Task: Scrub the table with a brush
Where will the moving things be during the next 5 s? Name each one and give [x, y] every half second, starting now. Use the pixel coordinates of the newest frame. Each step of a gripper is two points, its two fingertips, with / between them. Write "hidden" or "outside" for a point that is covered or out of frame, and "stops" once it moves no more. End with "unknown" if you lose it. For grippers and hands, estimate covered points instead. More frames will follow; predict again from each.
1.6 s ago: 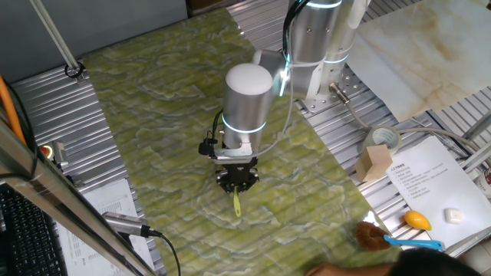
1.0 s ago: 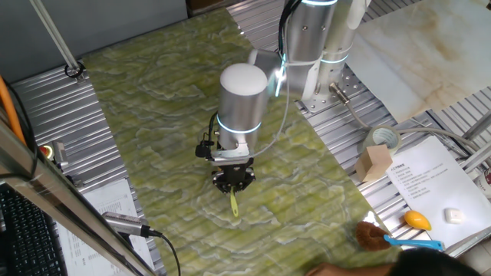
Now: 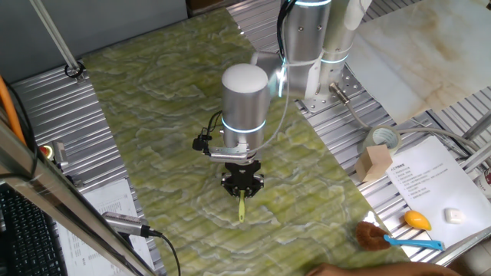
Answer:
gripper: [244, 201]/[241, 200] [246, 202]/[243, 202] [248, 202]/[245, 201] [246, 200]/[243, 200] [233, 199]/[230, 199] [229, 197]/[226, 197] [236, 200]/[233, 200] [248, 201]/[245, 201] [248, 200]/[245, 200] [240, 201]/[237, 201] [230, 201]/[227, 201]

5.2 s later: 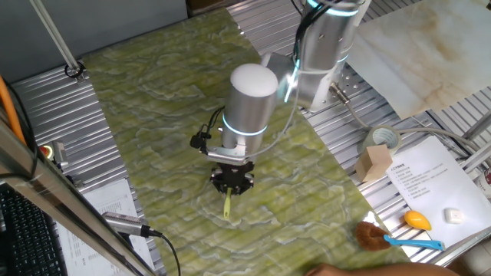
green-handled brush with yellow head: [230, 189] [240, 191] [242, 192] stops
gripper: [229, 197]/[226, 196] [242, 199]/[239, 199] [242, 201]/[239, 201] stops

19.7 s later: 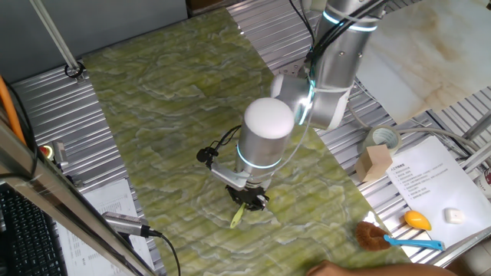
green-handled brush with yellow head: [247, 199] [247, 198] [247, 197] [247, 197] [247, 197] [247, 198] [247, 198] [246, 198] [240, 196] stops
gripper: [244, 207]/[241, 206] [245, 208]/[242, 207] [241, 206]/[238, 205] [244, 207]/[241, 206] [244, 207]/[242, 205] [244, 208]/[241, 206] [244, 208]/[241, 206] [244, 206]/[241, 204] [239, 205]/[236, 204] [232, 201]/[229, 199] [231, 199]/[229, 198]

